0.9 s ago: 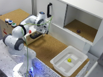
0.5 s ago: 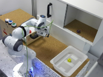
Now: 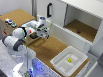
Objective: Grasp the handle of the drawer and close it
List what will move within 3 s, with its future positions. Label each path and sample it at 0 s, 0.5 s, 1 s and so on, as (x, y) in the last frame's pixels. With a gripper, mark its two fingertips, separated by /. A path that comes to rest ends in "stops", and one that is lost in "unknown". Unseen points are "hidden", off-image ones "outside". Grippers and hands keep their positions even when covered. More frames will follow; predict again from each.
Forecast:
wooden drawer with black handle: (32, 35) (32, 35) (32, 35) (29, 33) (27, 32) (24, 31) (23, 29)
gripper: (43, 36)/(41, 35) (41, 36)/(41, 36) (39, 35)/(39, 35) (38, 34)/(38, 34) (35, 32)/(35, 32) (32, 29)/(32, 29) (30, 28)/(30, 28)

